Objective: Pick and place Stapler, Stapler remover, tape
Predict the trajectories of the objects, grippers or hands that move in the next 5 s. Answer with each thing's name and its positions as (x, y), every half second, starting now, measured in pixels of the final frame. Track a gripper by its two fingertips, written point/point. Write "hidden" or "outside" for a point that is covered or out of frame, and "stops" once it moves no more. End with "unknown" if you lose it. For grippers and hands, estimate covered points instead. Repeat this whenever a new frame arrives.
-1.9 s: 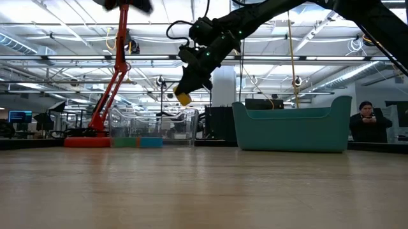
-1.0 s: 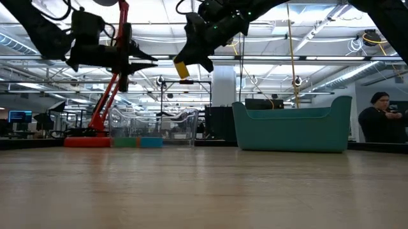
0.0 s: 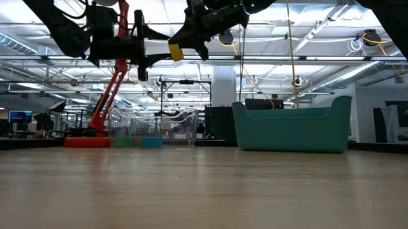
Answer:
yellow tape roll: (175, 51) (177, 56) (176, 56) (174, 54) (171, 61) (177, 88) (182, 114) (172, 132) (173, 139) (173, 141) (174, 142)
robot's left gripper: (175, 51)/(174, 36) (175, 52)/(174, 37) (175, 49)/(174, 34) (174, 45)/(174, 42) (170, 49)/(170, 46) (182, 87)/(183, 84) (189, 107)/(190, 106) (179, 128)/(181, 127) (179, 137)/(180, 137) (179, 138)/(184, 136) (177, 127)/(185, 124)
robot's right gripper: (169, 43)/(169, 45) (173, 50)/(173, 52) (174, 50)/(174, 52) (171, 47)/(172, 50) (184, 0)/(187, 14) outside outside outside stops

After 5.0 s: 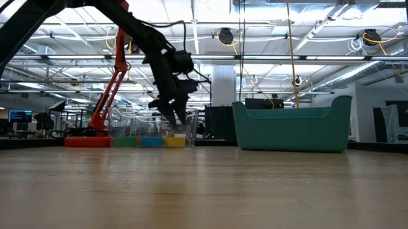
robot's left gripper: (177, 127)/(185, 124) (182, 86)/(188, 80) (196, 69)/(196, 69) (193, 73)/(193, 72) (194, 73)/(194, 72) (194, 73)/(194, 72) (192, 73)/(192, 73) (189, 75)/(189, 74) stops
robot's right gripper: outside outside outside (311, 74)/(311, 74) (341, 125)/(341, 125) (322, 122)/(322, 122) (309, 119)/(309, 119) (314, 137)/(314, 137) (288, 109)/(288, 109) (273, 74)/(273, 74) outside

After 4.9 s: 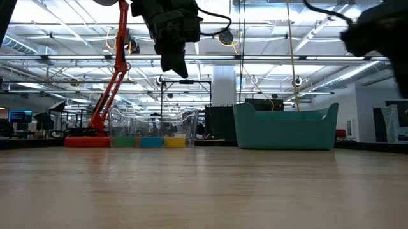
robot's left gripper: (187, 76)/(187, 76) (187, 76)/(187, 76) (187, 76)/(187, 75) (187, 75)/(187, 75) (188, 74)/(188, 74) (184, 68)/(184, 68) (158, 78)/(158, 78) (119, 137)/(119, 137) (128, 135)/(128, 135) (131, 122)/(131, 122) (107, 114)/(107, 114)
robot's right gripper: (400, 97)/(400, 97) outside outside outside outside (366, 89)/(366, 89) (282, 78)/(282, 78) (280, 76)/(280, 76) (279, 76)/(279, 76) (279, 76)/(279, 76) (266, 63)/(266, 63)

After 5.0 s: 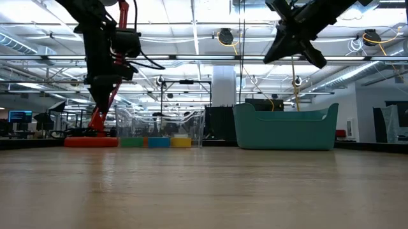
yellow tape roll: (180, 142) (180, 142) (180, 142) (185, 142) (189, 142) stops
clear plastic bin: (160, 128) (160, 128) (160, 128) (165, 128) (170, 128) stops
green tape roll: (131, 142) (131, 142) (131, 142) (136, 142) (141, 142) stops
blue tape roll: (159, 142) (159, 142) (159, 142) (163, 142) (168, 142) stops
orange tape roll: (145, 142) (145, 142) (145, 142) (150, 142) (154, 142) stops
robot's left gripper: (107, 114)/(107, 114) (111, 115)/(111, 115) (118, 121)/(118, 121) (120, 122)/(120, 122) (124, 120)/(124, 120) (134, 102)/(134, 102) (131, 106)/(131, 106) (124, 120)/(124, 120) (125, 122)/(125, 122) (124, 122)/(124, 122) (128, 118)/(128, 118)
robot's right gripper: (266, 63)/(266, 63) (258, 53)/(258, 53) stops

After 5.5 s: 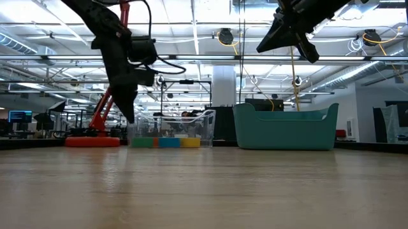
robot's left gripper: (134, 122)/(134, 122) (136, 126)/(136, 126) (137, 126)/(137, 126) (143, 105)/(143, 105) (154, 56)/(154, 56) outside outside outside stops
robot's right gripper: (258, 50)/(258, 50) (258, 50)/(258, 50) (258, 50)/(258, 50) (280, 69)/(280, 69) (314, 95)/(314, 95) (313, 116)/(313, 116) (307, 128)/(307, 128) (302, 125)/(302, 125) (301, 124)/(301, 124) (297, 123)/(297, 123) (254, 69)/(254, 69)

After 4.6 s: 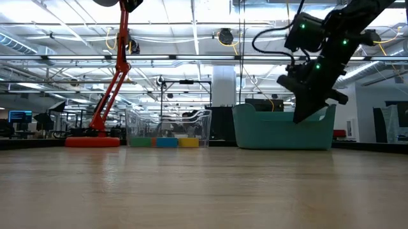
robot's left gripper: outside outside outside outside outside outside outside (170, 36)/(170, 36) (124, 51)/(124, 51) (106, 37)/(106, 37) (104, 41)/(104, 41)
robot's right gripper: (295, 122)/(295, 122) (246, 34)/(246, 34) (284, 17)/(284, 17) (325, 57)/(325, 57) (327, 68)/(327, 68) (322, 75)/(322, 75) (319, 71)/(319, 71) stops

